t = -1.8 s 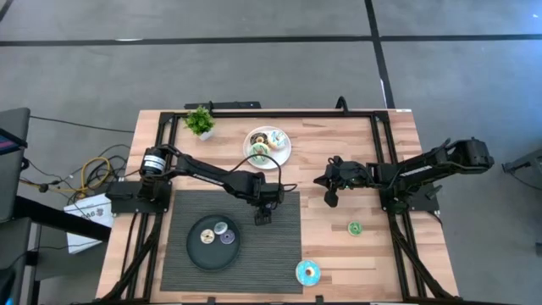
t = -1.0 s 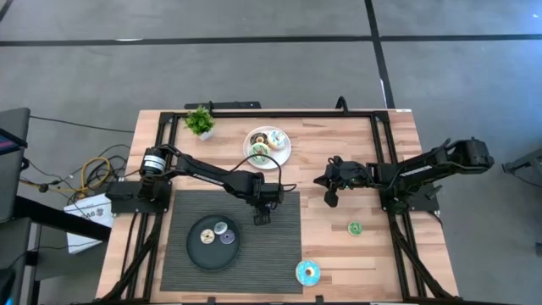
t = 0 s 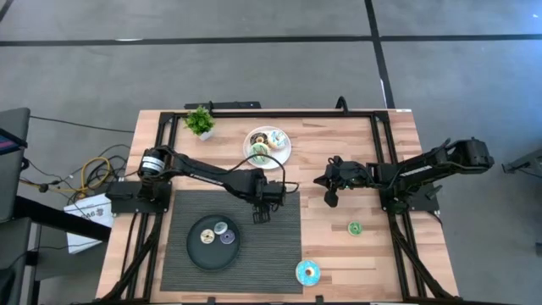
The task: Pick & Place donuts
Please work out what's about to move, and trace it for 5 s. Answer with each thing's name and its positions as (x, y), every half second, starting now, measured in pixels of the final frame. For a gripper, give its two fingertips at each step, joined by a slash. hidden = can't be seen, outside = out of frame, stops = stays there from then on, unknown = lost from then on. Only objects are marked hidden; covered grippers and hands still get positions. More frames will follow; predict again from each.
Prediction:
robot's left gripper: (263, 193)/(265, 204) (254, 194)/(255, 206) (220, 216)/(225, 226) (204, 230)/(209, 241) (204, 232)/(209, 242) (203, 235)/(208, 245) (202, 239)/(208, 248) (199, 237)/(208, 251) (195, 223)/(205, 237) (213, 209)/(220, 223) (235, 208)/(235, 209)

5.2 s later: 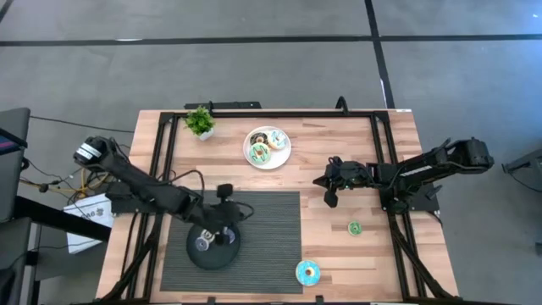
small green donut: (355, 228) (355, 228) (355, 228) (355, 228) (355, 228) (355, 228) (355, 228) (355, 228) (355, 228) hidden (298, 216)
robot's left gripper: (244, 214)/(244, 214) (248, 204)/(248, 204) (240, 192)/(240, 192) (239, 186)/(239, 186) (239, 176)/(239, 176) stops
robot's right gripper: (313, 182)/(313, 182) (317, 191)/(317, 191) (355, 204)/(355, 204) (368, 224)/(369, 224) (370, 229)/(378, 226) (355, 231)/(369, 223) (352, 230)/(366, 224) (351, 229)/(364, 223) (353, 229)/(362, 224) (346, 227)/(354, 222) (291, 217)/(295, 208)

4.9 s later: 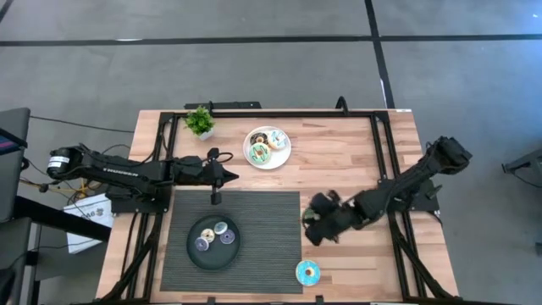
small green donut: (312, 215) (242, 218) (231, 233) (221, 250) (219, 258) stops
robot's left gripper: (239, 176)/(239, 176) (240, 182)/(240, 182) (239, 183)/(239, 183) (238, 188)/(238, 188) (238, 191)/(238, 191) (238, 191)/(238, 191) (238, 191)/(238, 191) (237, 197)/(237, 197) (237, 194)/(237, 194) (225, 187)/(225, 187) (212, 182)/(212, 182)
robot's right gripper: (305, 220)/(310, 212) (244, 225)/(245, 214) (224, 250)/(223, 239) (221, 254)/(221, 240) (224, 250)/(224, 235) (228, 248)/(229, 233) (254, 247)/(253, 232) (283, 240)/(283, 234) (312, 229)/(312, 227) (316, 229)/(316, 228) (319, 228)/(319, 228)

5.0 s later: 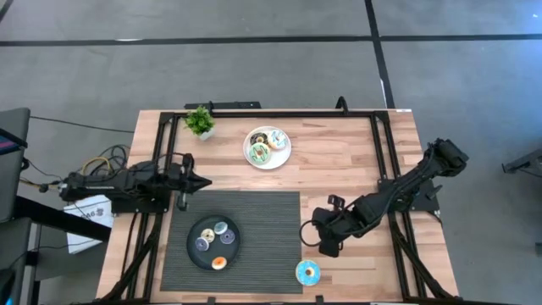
large blue donut: (307, 273) (307, 273) (307, 273) (307, 273) hidden hidden hidden (296, 240) (285, 193) (277, 157) (276, 152)
robot's right gripper: (319, 228)/(319, 228) (309, 228)/(309, 228) (309, 241)/(309, 241) (311, 246)/(312, 245) (309, 267)/(312, 253) (308, 270)/(310, 256) (309, 269)/(310, 257) (309, 255)/(310, 249) (284, 188)/(287, 183) (281, 152)/(284, 148) (276, 148)/(279, 144)

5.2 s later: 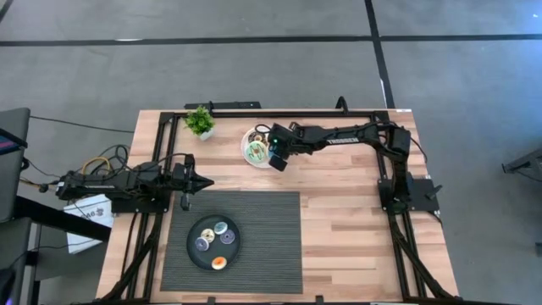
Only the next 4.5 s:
robot's right gripper: (278, 150)/(280, 145) (276, 152)/(280, 143) (278, 153)/(283, 143) (282, 153)/(287, 143) (295, 169)/(295, 168) (306, 191)/(306, 191) (317, 178)/(317, 178) (325, 177)/(325, 177) (335, 177)/(335, 177) (338, 183)/(338, 183)

